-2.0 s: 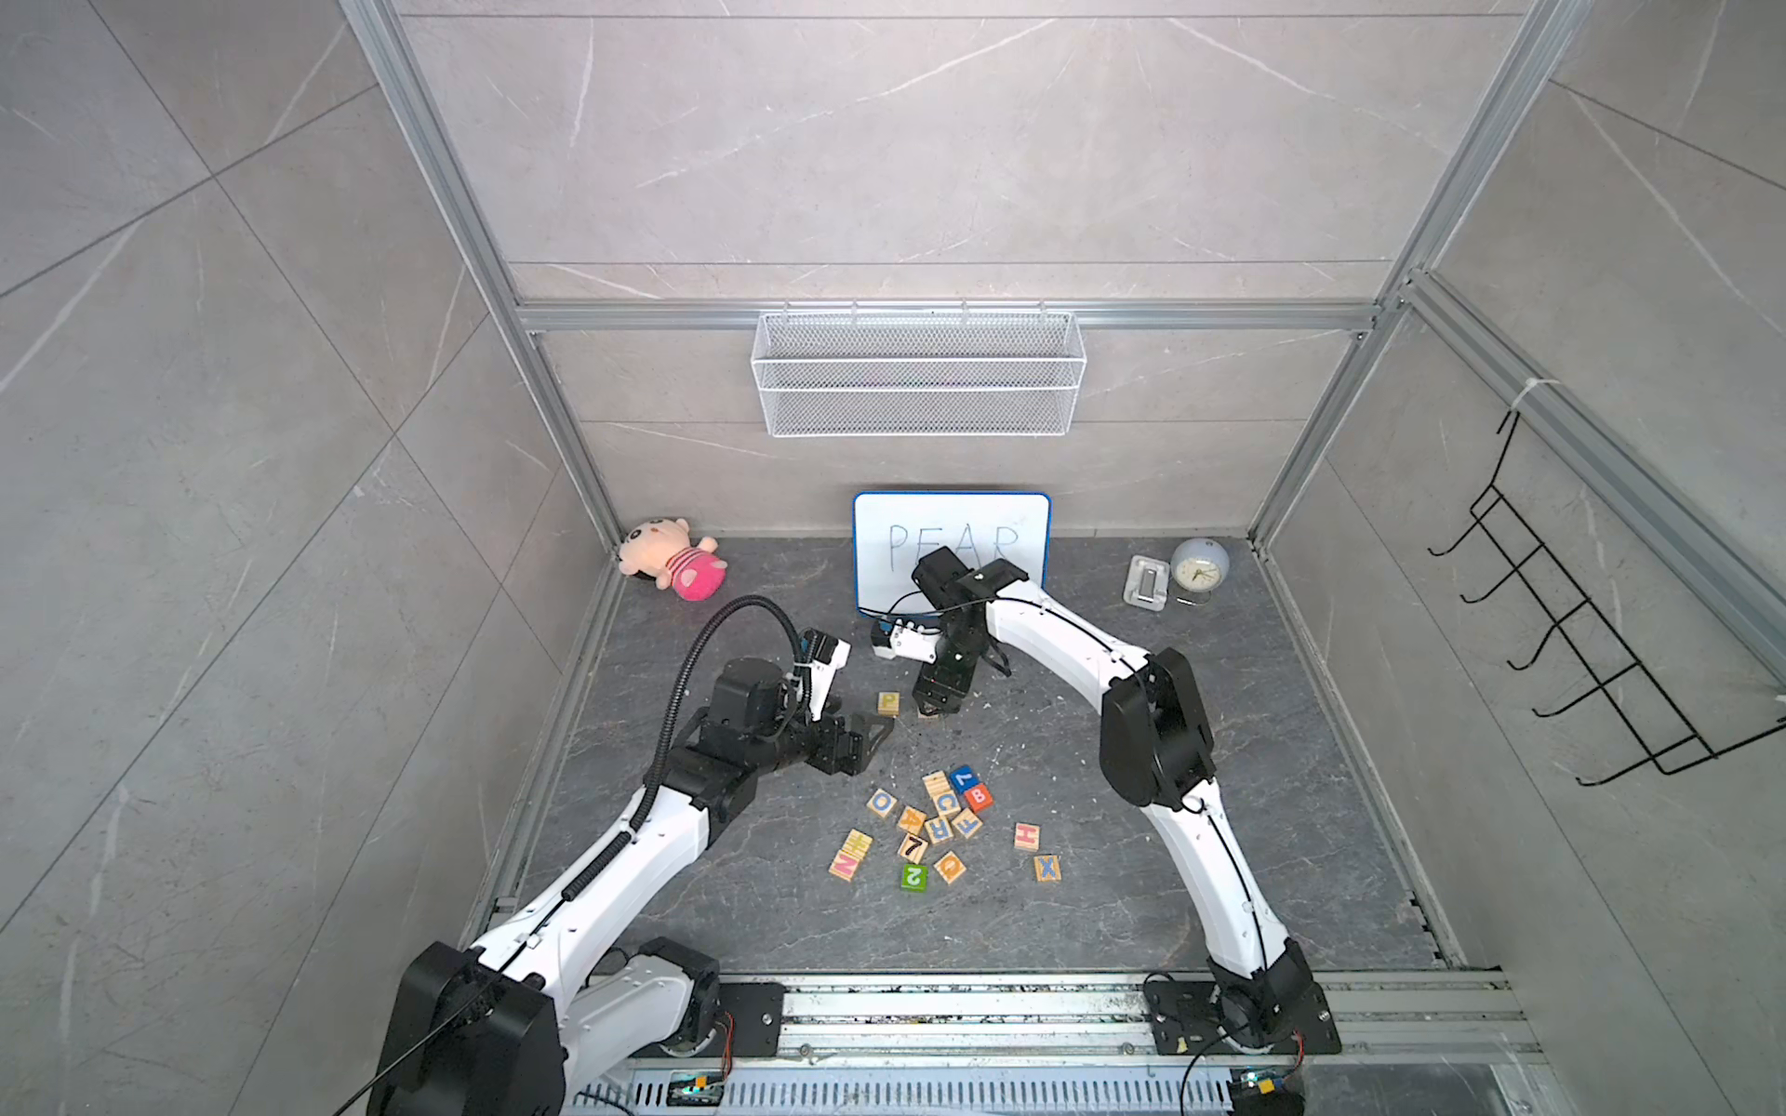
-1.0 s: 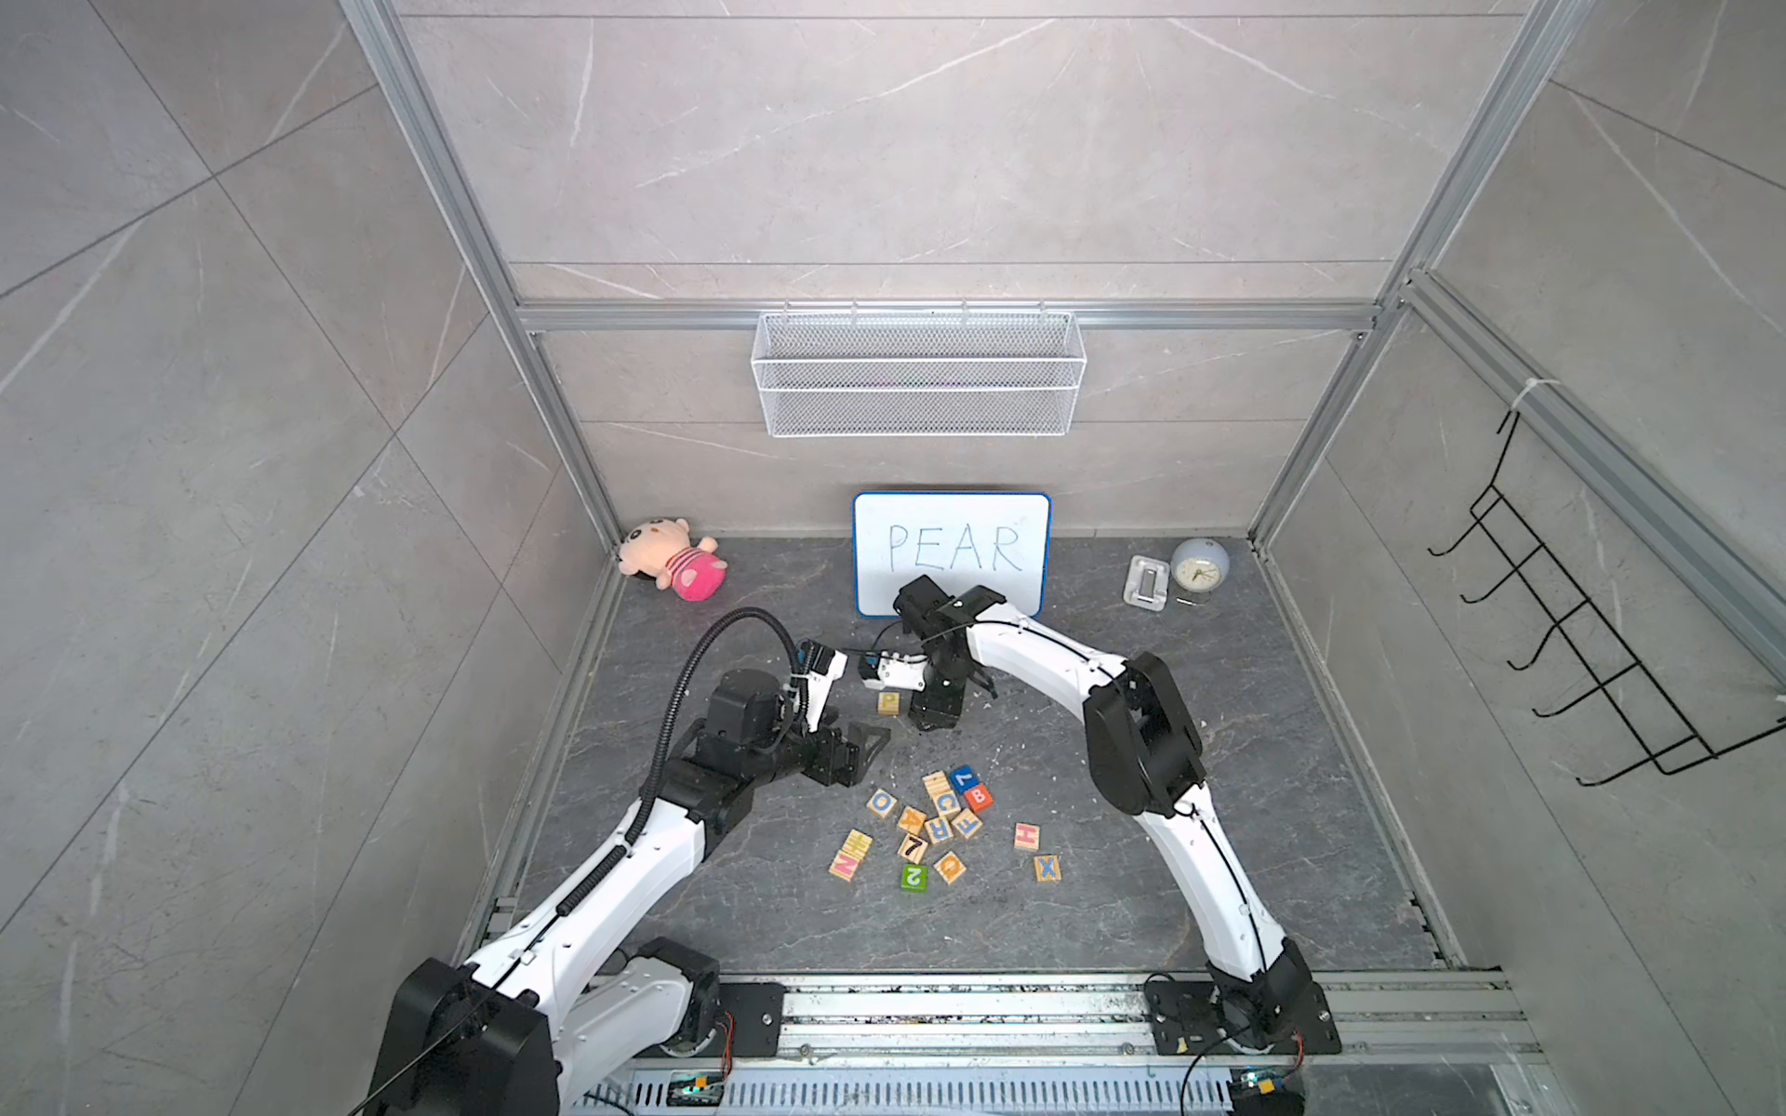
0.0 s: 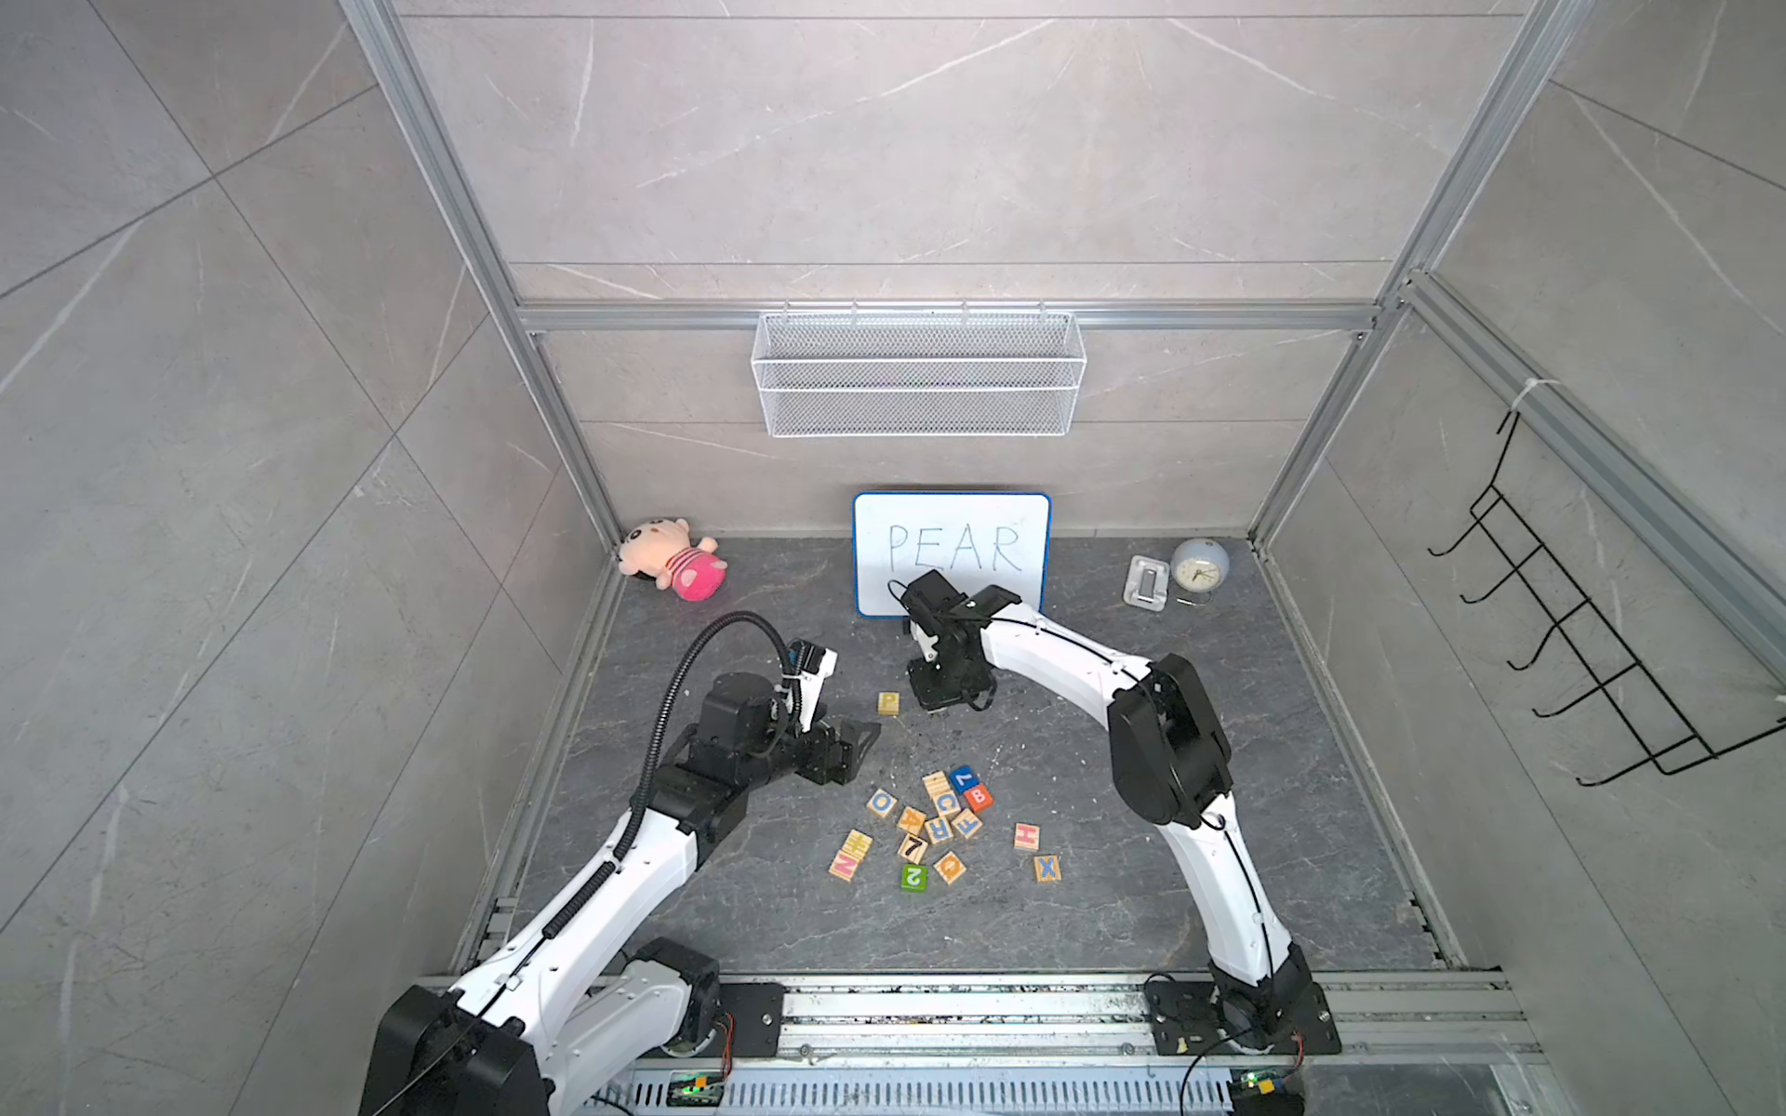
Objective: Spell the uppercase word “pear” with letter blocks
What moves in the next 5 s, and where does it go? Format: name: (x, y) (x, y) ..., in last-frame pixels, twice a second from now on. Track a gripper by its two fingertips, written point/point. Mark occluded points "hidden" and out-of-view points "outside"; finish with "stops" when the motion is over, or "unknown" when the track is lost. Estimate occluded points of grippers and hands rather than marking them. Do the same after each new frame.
robot's left gripper: (826, 709)/(878, 729) (825, 714)/(875, 734) (822, 715)/(872, 735) (821, 719)/(872, 739) (821, 718)/(872, 738) (822, 718)/(872, 738) (822, 718)/(873, 738) (826, 676)/(886, 697) (885, 675)/(946, 707) (912, 727)/(967, 766) (917, 774)/(964, 811)
robot's right gripper: (925, 704)/(943, 699) (915, 691)/(934, 689) (917, 704)/(937, 701) (916, 708)/(938, 706) (915, 707)/(937, 705) (908, 704)/(937, 703) (904, 697)/(945, 696) (942, 664)/(997, 651) (999, 723)/(1057, 701) (1024, 755)/(1076, 740) (1019, 815)/(1057, 798)

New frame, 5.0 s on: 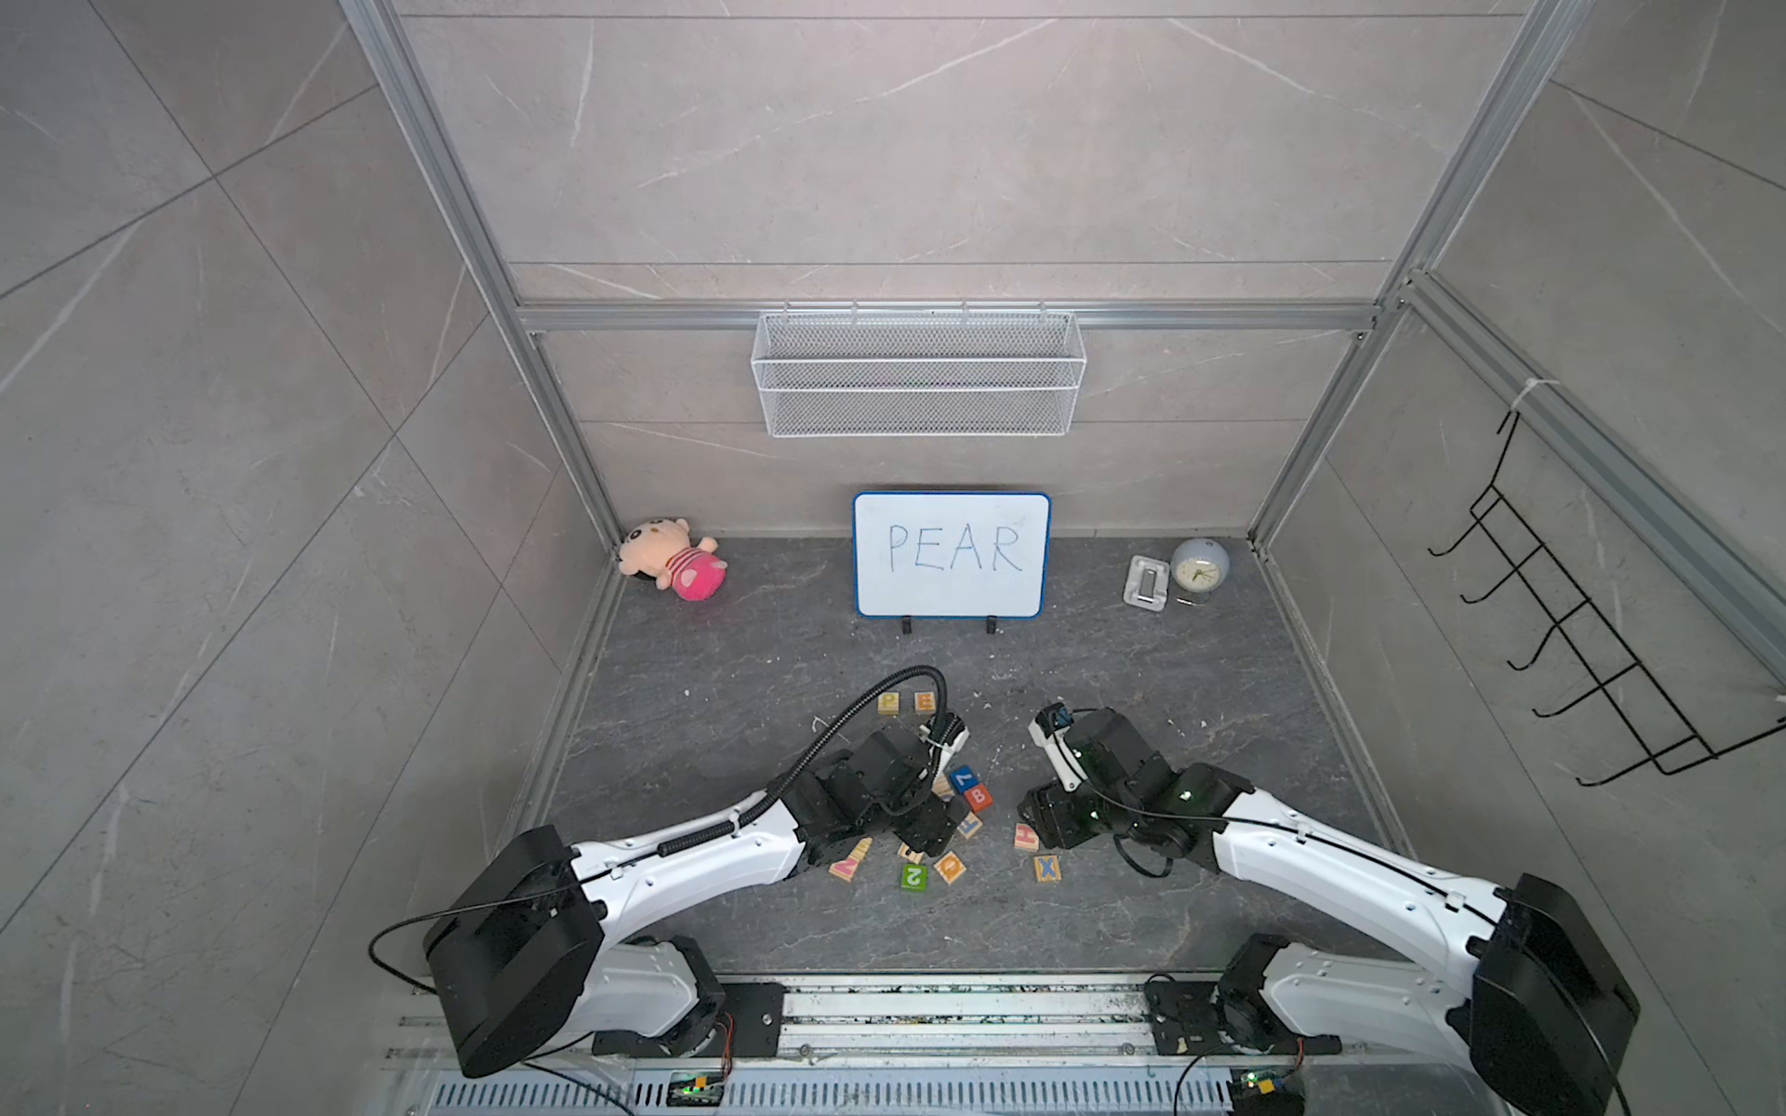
robot's left gripper: (919, 773)/(965, 810) (881, 748)/(938, 787) (862, 769)/(915, 783) (887, 810)/(926, 822) (894, 814)/(928, 825) (892, 809)/(920, 819) (889, 812)/(915, 820) (905, 818)/(930, 827) (909, 818)/(919, 822) (961, 681)/(971, 682) (987, 678)/(996, 678)
robot's right gripper: (1020, 813)/(1059, 795) (983, 801)/(1020, 785) (987, 783)/(1028, 762) (977, 836)/(1017, 804) (976, 832)/(1016, 800) (978, 829)/(1018, 797) (978, 829)/(1018, 796) (980, 827)/(1020, 795) (982, 823)/(1023, 791) (1008, 753)/(1064, 735) (1029, 735)/(1089, 723)

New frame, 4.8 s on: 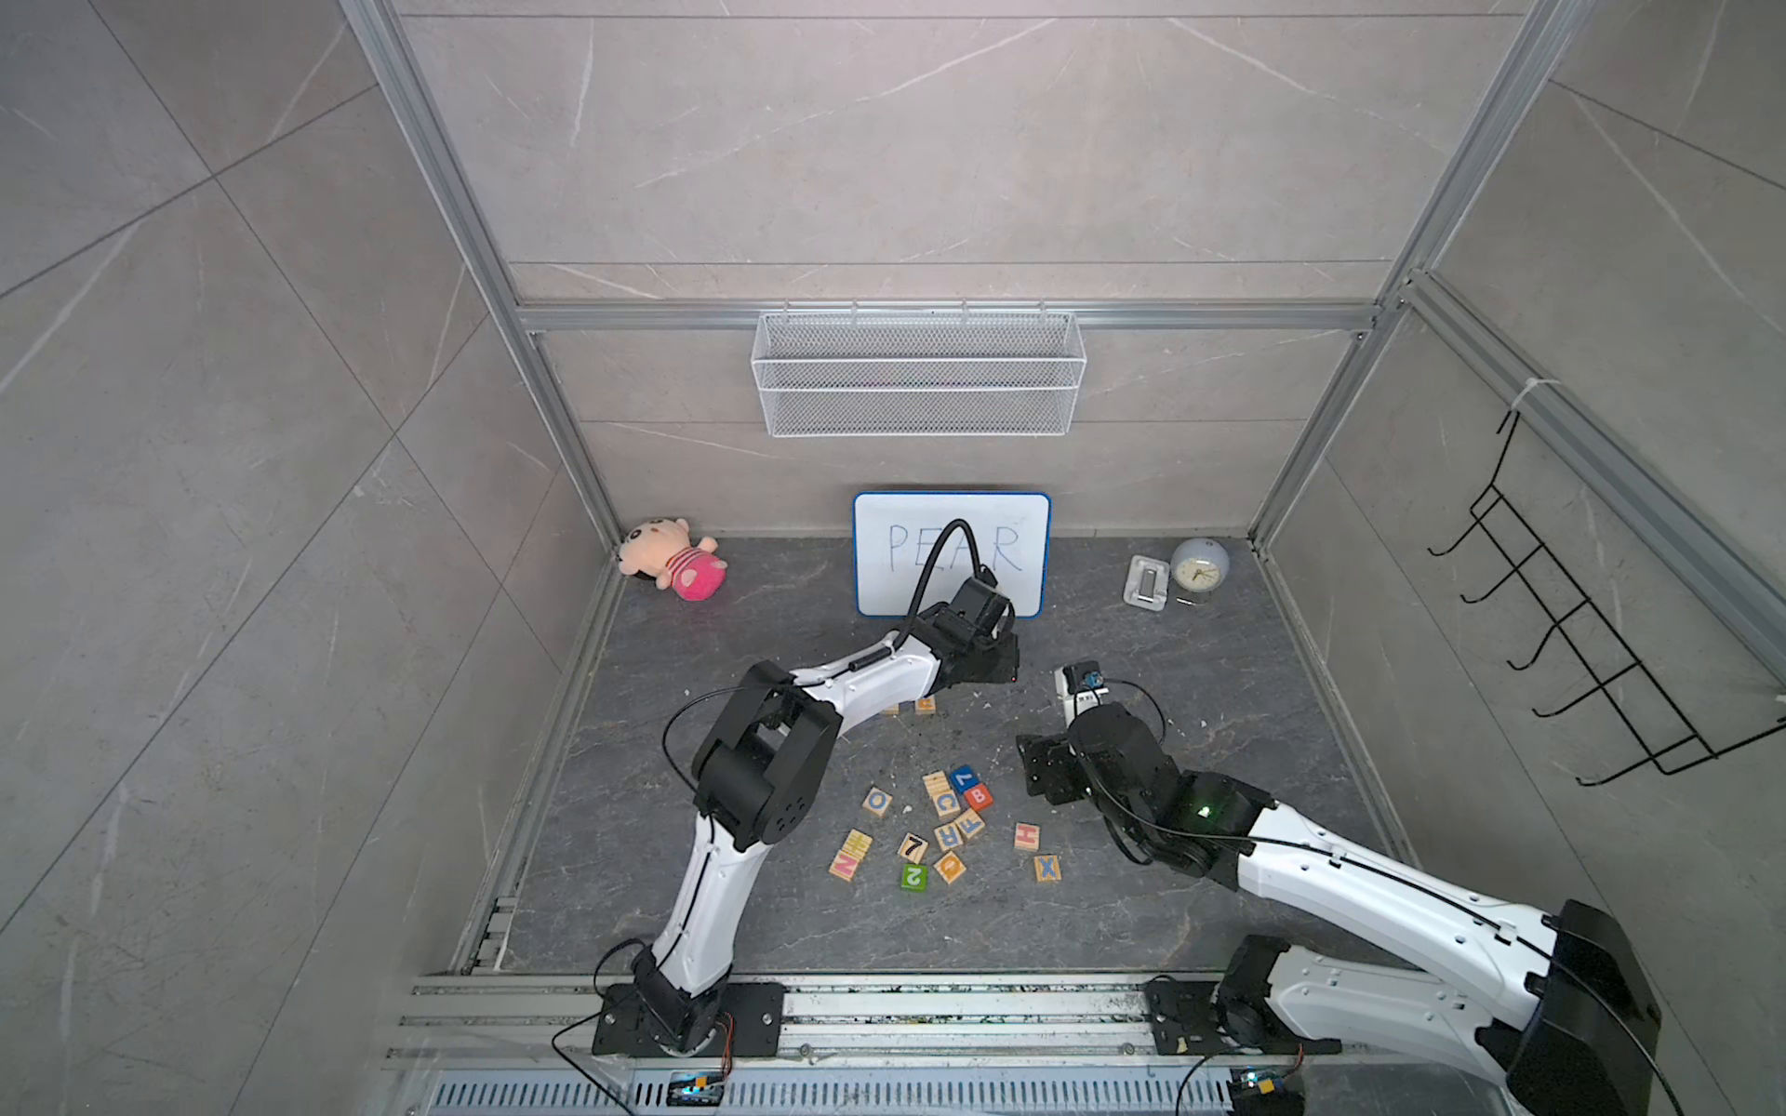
robot's left gripper: (999, 659)/(1009, 659) (977, 687)/(986, 686) (960, 694)/(982, 693) (956, 680)/(975, 680) (963, 679)/(993, 682) (949, 689)/(976, 695) (929, 676)/(953, 680) (932, 676)/(970, 687) (928, 661)/(962, 673) (932, 664)/(963, 675) (915, 655)/(943, 665)

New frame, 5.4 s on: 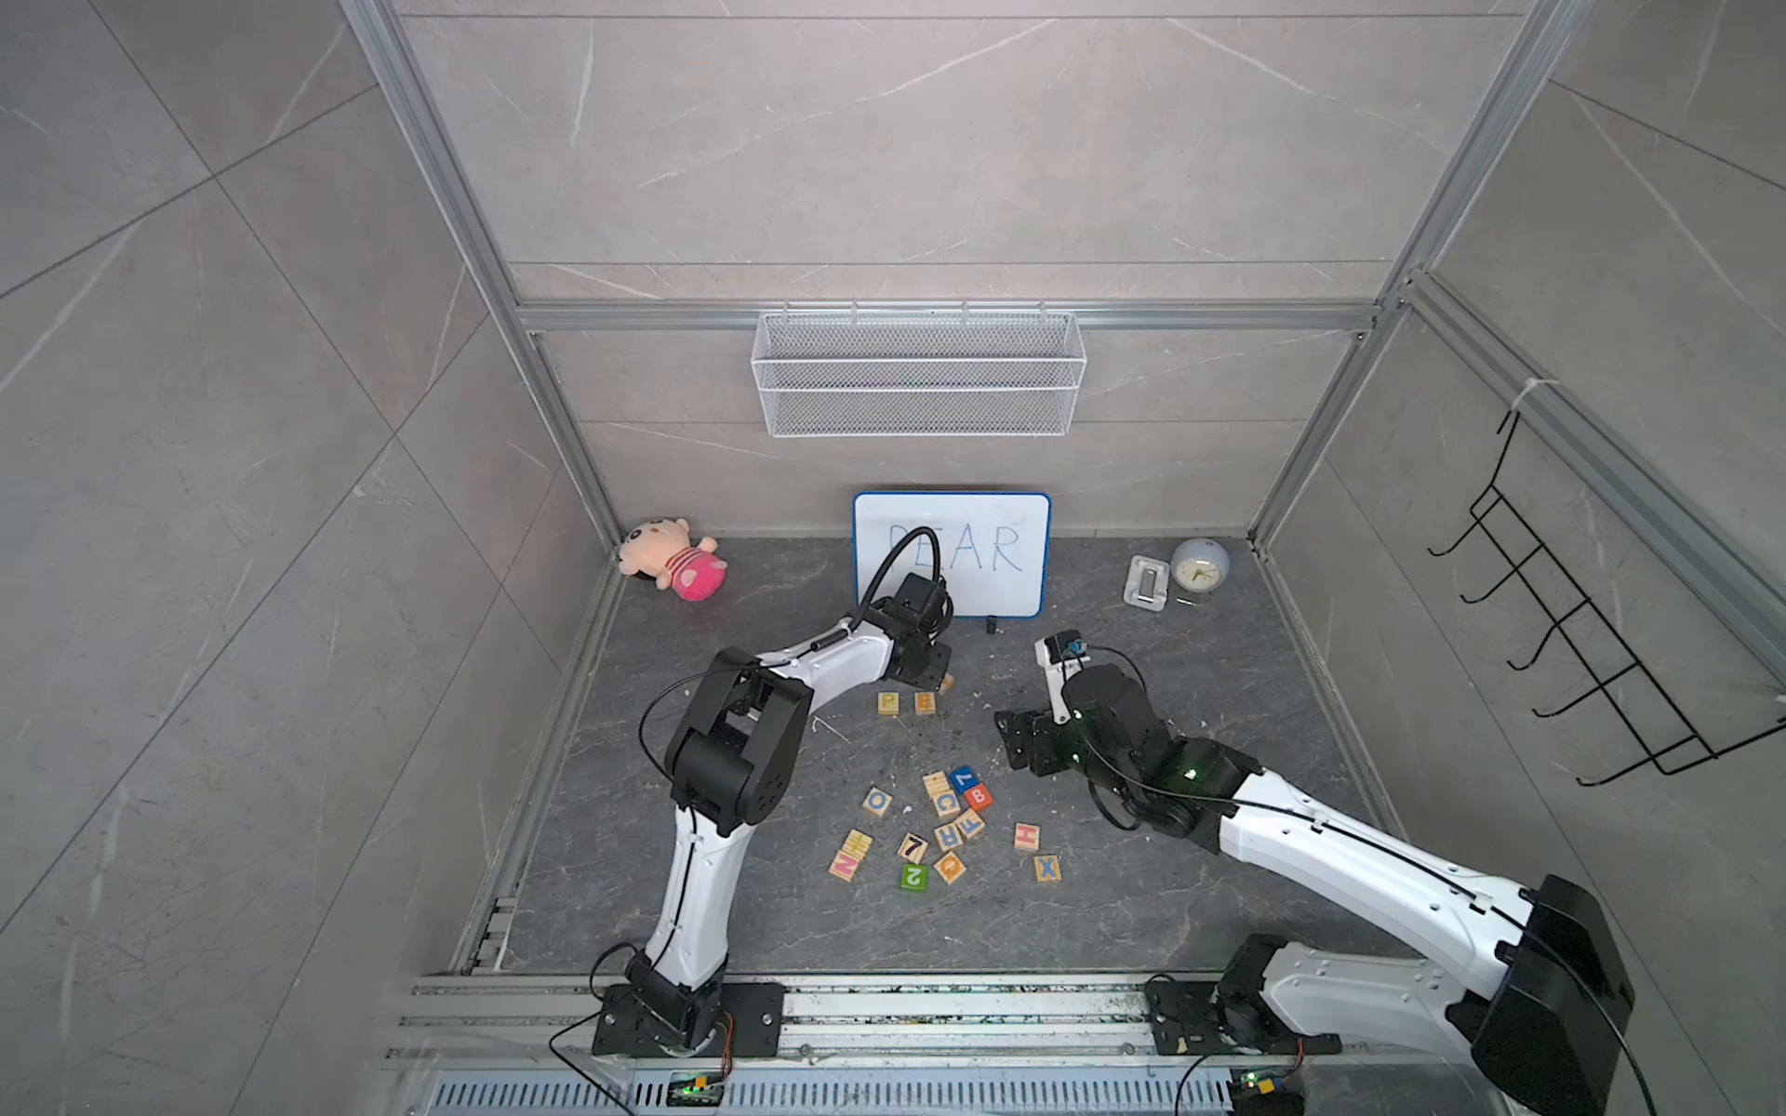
orange letter A block: (941, 681) (941, 681) hidden (979, 695) hidden hidden (999, 700) hidden (996, 700) (990, 701) (980, 703)
robot's left gripper: (910, 663)/(933, 670) (908, 662)/(913, 664) (924, 672)/(927, 672) (952, 682)/(955, 683) (975, 708)/(977, 708) (1009, 689)/(1010, 690) (877, 683)/(909, 686) (871, 696)/(921, 710) (892, 696)/(943, 721) stops
robot's right gripper: (996, 717)/(1053, 704) (996, 712)/(1052, 699) (998, 710)/(1054, 697) (1005, 708)/(1062, 695) (1011, 705)/(1068, 693) (1024, 697)/(1084, 689) (1004, 680)/(1051, 692) (975, 689)/(1021, 705) (980, 686)/(1022, 703) (985, 688)/(1016, 701) (969, 682)/(991, 689)

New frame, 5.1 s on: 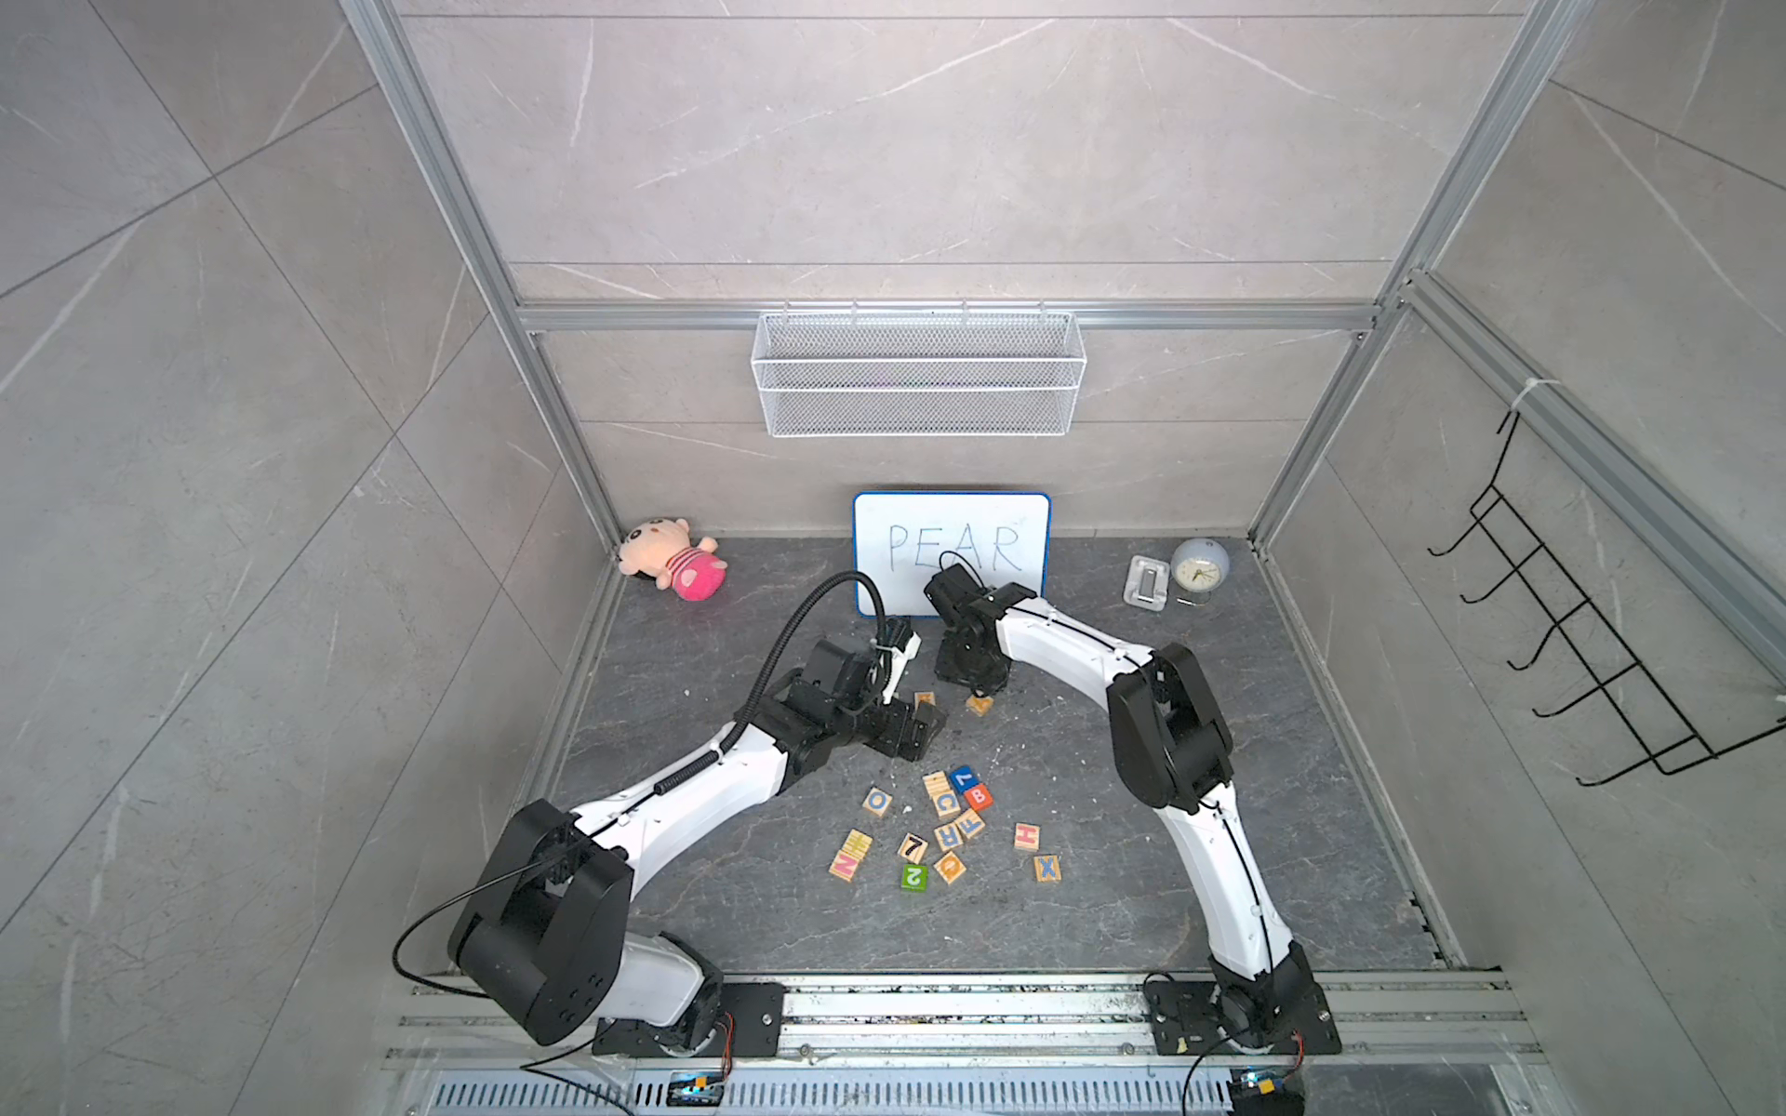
robot's left gripper: (890, 698)/(943, 722) (888, 699)/(941, 723) (889, 698)/(942, 722) (889, 696)/(942, 720) (887, 698)/(940, 721) (887, 697)/(940, 720) (884, 696)/(938, 718) (874, 686)/(931, 709) (801, 725)/(867, 738) (813, 739)/(876, 752) (814, 740)/(876, 752)
robot's right gripper: (952, 675)/(981, 682) (952, 700)/(1001, 691) (955, 706)/(990, 681) (966, 714)/(989, 693) (966, 690)/(983, 684) (960, 691)/(978, 690) (953, 694)/(974, 692) (944, 686)/(985, 677) (956, 807)/(982, 792) (936, 853)/(968, 842) (940, 840)/(962, 832)

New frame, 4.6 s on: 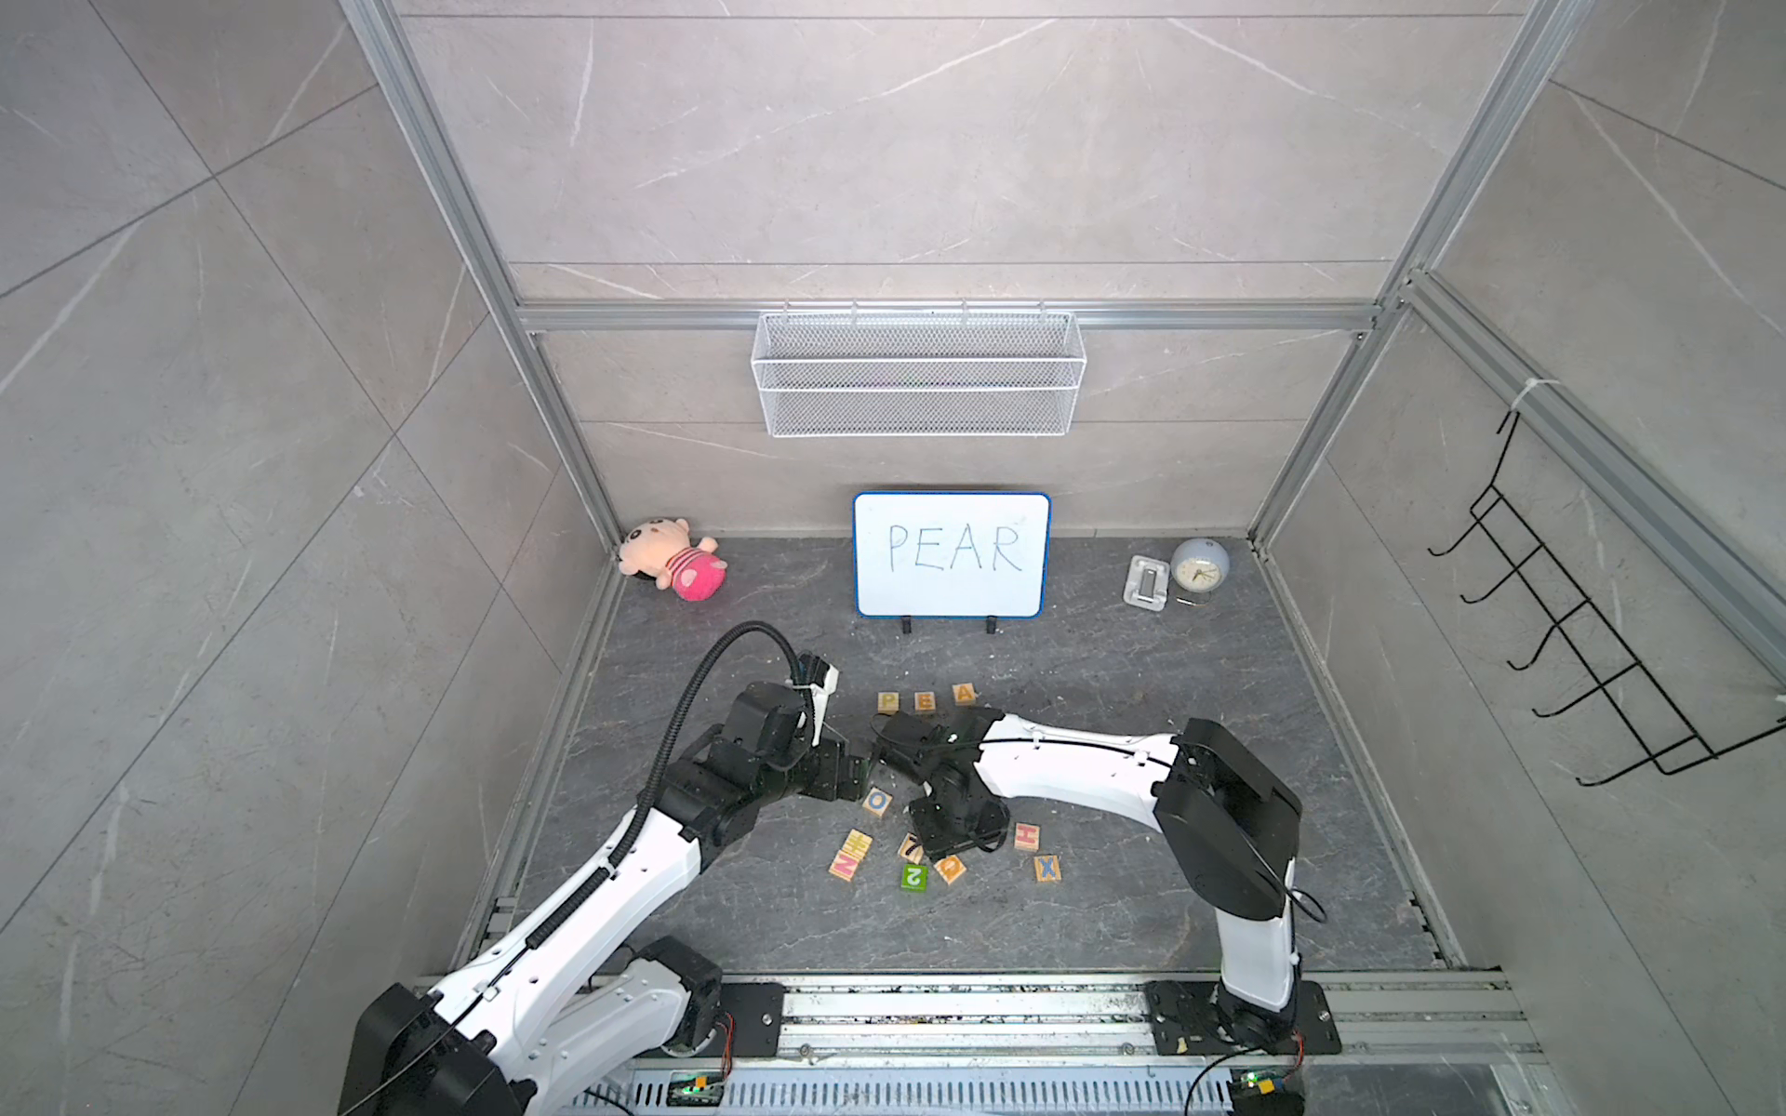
robot's left gripper: (815, 740)/(878, 753) (814, 739)/(876, 751) (844, 714)/(902, 731) (867, 698)/(921, 722) stops
robot's right gripper: (936, 852)/(968, 841) (941, 836)/(960, 829) (993, 673)/(1012, 670) (992, 694)/(1008, 686) (999, 696)/(1006, 681) (1008, 680)/(1010, 664) (1002, 695)/(1002, 676) (996, 671)/(1010, 630) (994, 658)/(1049, 657) (985, 671)/(1032, 674) (985, 688)/(1021, 689)

